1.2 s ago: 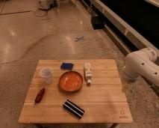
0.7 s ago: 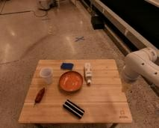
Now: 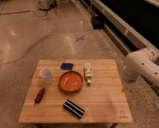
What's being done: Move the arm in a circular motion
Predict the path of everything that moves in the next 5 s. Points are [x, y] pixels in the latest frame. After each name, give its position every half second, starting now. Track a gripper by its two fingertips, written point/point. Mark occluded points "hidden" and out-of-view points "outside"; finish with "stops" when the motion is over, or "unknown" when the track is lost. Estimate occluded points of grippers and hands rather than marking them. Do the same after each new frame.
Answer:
robot's right gripper: [123, 92]/[119, 77] [123, 92]/[119, 77] [122, 91]/[119, 76] [112, 81]/[108, 68] [94, 73]/[90, 61] [80, 73]/[74, 62] [73, 87]/[62, 76] [83, 101]/[70, 89] [108, 100]/[99, 85] [120, 90]/[115, 76] [109, 75]/[105, 63]

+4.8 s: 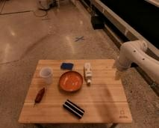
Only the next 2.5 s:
robot's right gripper: [115, 80]/[111, 68] [96, 71]/[92, 59] [76, 74]/[68, 64] [69, 91]/[57, 79] [85, 98]/[76, 84] [111, 95]/[106, 80]

